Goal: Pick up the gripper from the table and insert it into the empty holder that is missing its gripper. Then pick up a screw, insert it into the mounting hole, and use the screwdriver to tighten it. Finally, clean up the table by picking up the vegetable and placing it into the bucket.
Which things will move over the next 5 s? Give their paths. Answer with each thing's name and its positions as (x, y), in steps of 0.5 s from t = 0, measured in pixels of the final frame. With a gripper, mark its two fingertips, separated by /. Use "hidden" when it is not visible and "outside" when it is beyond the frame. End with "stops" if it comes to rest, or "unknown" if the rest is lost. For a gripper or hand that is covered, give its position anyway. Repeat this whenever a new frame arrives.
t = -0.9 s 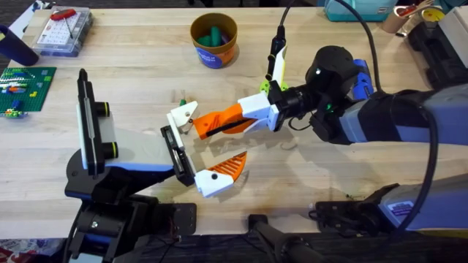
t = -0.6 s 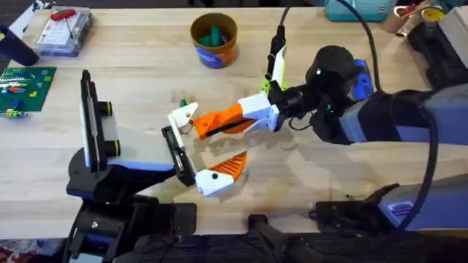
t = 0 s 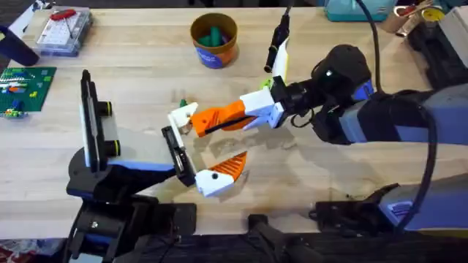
orange gripper finger: (215, 120) (217, 121) (217, 122) (217, 121) (216, 119) (215, 118) (214, 116) (210, 116) (207, 117) (202, 115) (197, 113)
robot's right gripper: (223, 121)/(223, 121) (223, 123)/(223, 123) (223, 122)/(223, 122) (223, 123)/(223, 123) (223, 120)/(223, 120) (222, 119)/(222, 119) (220, 117)/(220, 117) (216, 121)/(216, 121) (213, 119)/(213, 119) (207, 117)/(207, 117) (201, 114)/(201, 114)

